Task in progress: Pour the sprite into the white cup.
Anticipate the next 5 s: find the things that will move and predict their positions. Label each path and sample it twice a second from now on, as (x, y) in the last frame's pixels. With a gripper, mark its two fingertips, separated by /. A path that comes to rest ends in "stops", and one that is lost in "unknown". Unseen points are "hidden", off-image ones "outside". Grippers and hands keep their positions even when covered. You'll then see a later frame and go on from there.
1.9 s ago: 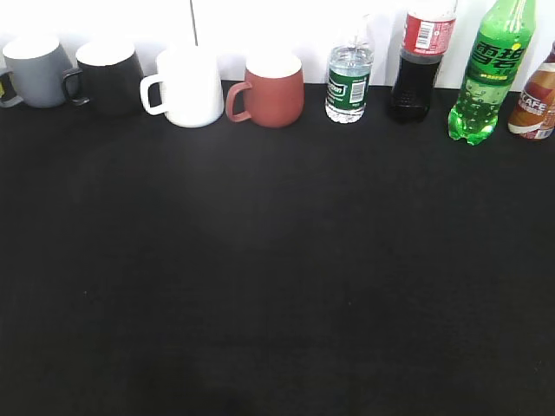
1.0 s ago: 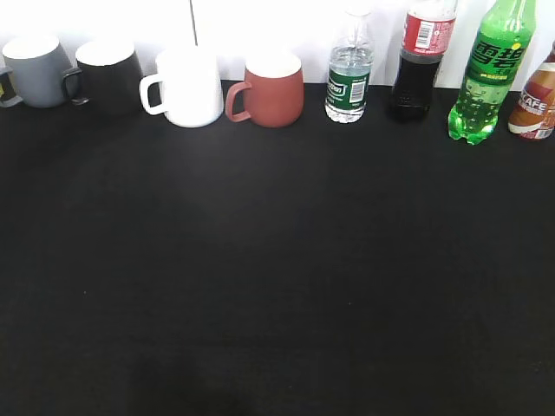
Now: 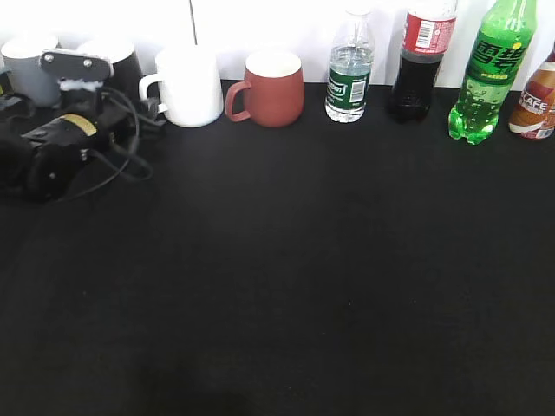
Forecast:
white mug: (186, 87) (188, 86) (189, 78) (191, 50) (192, 22) (181, 81) (175, 104) (174, 101) (174, 102) (203, 124) (221, 149)
green Sprite bottle: (493, 66) (493, 66) (493, 66) (493, 66) (493, 66) (493, 66) (493, 66) (493, 66) (494, 65) (526, 74) (484, 78)
robot's left gripper: (127, 102)/(152, 104) (138, 92)/(153, 92) (147, 84)/(161, 84) (156, 77)/(162, 77) (152, 19)/(157, 19) (128, 68)/(135, 69) (123, 69)/(129, 70) (122, 68)/(129, 69) (122, 69)/(129, 70) (155, 80)/(161, 81) (201, 99)/(207, 102)
robot's right gripper: outside outside outside outside outside outside (511, 90)/outside (466, 88)/(515, 88) (457, 89)/(495, 90) (493, 130)/(527, 127) (387, 94)/(415, 63)

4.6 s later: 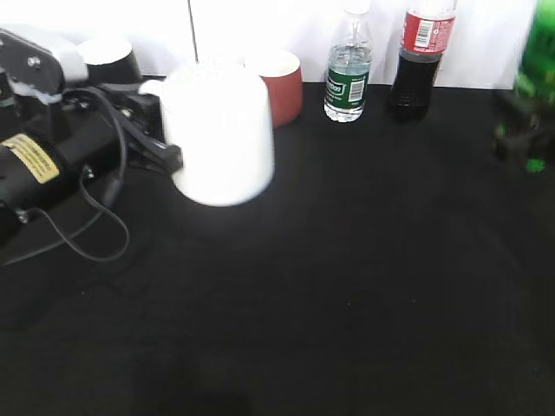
white mug: (214, 133) (224, 156) (234, 178) (235, 193) (235, 199) (235, 200) (236, 201) (236, 202) (236, 203) (236, 204) (235, 187)
green Sprite bottle: (539, 78) (463, 78) (387, 78) (369, 86) (368, 90) (367, 91) (366, 92) (366, 93) (366, 93) (366, 93) (362, 54)
robot's left gripper: (176, 88)/(182, 90) (200, 104)/(206, 107) (204, 134)/(209, 136) (204, 138)/(209, 141) (205, 150)/(210, 153) (205, 150)/(210, 153) (206, 149)/(211, 152) (206, 149)/(211, 152) (206, 149)/(211, 152) (206, 150)/(211, 153) (202, 136)/(207, 138)
robot's right gripper: (501, 96)/(537, 88) (389, 93)/(414, 57) (397, 83)/(409, 43) (399, 87)/(405, 47) (398, 87)/(402, 48) (398, 86)/(401, 48) (398, 81)/(401, 43) (398, 81)/(400, 43) (398, 80)/(400, 42) (398, 80)/(400, 42) (386, 75)/(400, 36)

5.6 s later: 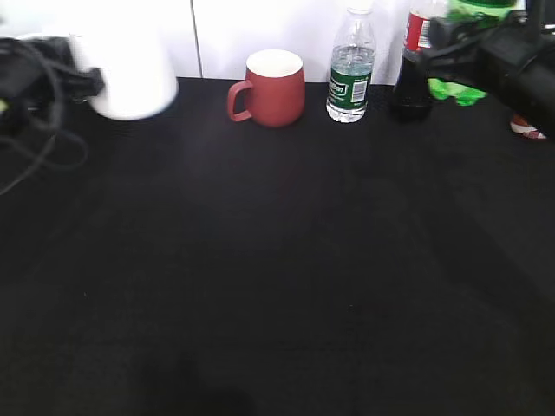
white mug: (123, 69) (172, 82) (186, 84) stops
green Sprite bottle: (475, 26) (487, 27) (490, 29) (489, 30) (508, 31) (520, 44) (493, 60) (489, 63) stops
robot's left gripper: (67, 38)/(74, 37) (135, 66)/(140, 66) (147, 69)/(151, 69) (150, 71)/(164, 71) (134, 73)/(152, 74) (51, 43)/(76, 45) (48, 43)/(74, 44) (49, 50)/(75, 51) (49, 50)/(75, 52) outside/(17, 159) outside
robot's right gripper: (439, 31)/(475, 28) (455, 31)/(491, 31) (454, 34)/(490, 34) (455, 33)/(491, 33) (457, 30)/(492, 31) (485, 65)/(518, 67) (461, 83)/(489, 85) (456, 86)/(491, 87) (458, 104)/(507, 104) (502, 146)/outside outside

